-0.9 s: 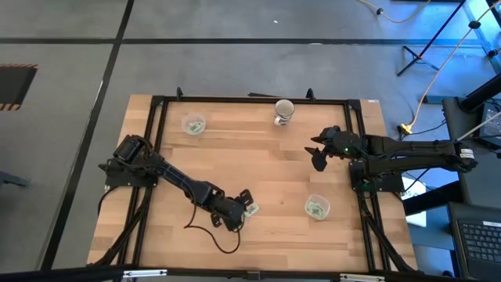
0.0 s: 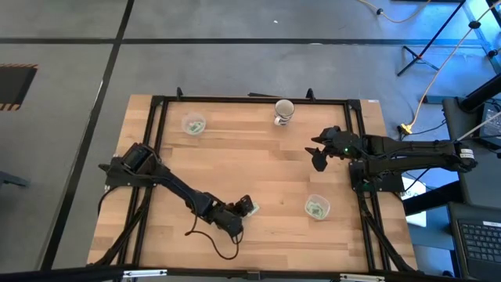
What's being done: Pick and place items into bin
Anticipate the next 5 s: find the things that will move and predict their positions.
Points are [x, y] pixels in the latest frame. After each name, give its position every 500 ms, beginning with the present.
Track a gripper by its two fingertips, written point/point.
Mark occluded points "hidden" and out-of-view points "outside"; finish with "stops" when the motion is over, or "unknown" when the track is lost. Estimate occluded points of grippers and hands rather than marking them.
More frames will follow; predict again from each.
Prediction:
small white and green packet: [250, 210] [251, 210] [248, 205] [230, 178] [201, 133] [196, 125] stops
robot's left gripper: [249, 210]/[244, 212] [246, 211]/[245, 212] [245, 211]/[245, 211] [231, 174]/[231, 174] [189, 123]/[189, 123] [194, 124]/[194, 124] [191, 123]/[191, 123] [191, 125]/[191, 125] [193, 115]/[196, 119] [182, 116]/[185, 119] [182, 119]/[184, 123]
robot's right gripper: [305, 149]/[311, 140] [305, 149]/[311, 140] [305, 149]/[311, 141] [306, 150]/[312, 142] [307, 150]/[313, 142] [307, 150]/[313, 142] [307, 150]/[313, 142] [307, 150]/[313, 142] [308, 148]/[314, 139] [322, 140]/[327, 131] [324, 138]/[329, 129]

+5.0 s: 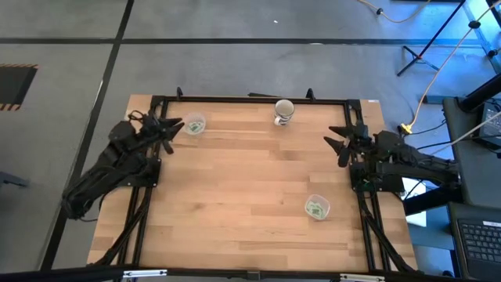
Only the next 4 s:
robot's right gripper: [324, 138]/[329, 129] [315, 142]/[319, 133] stops

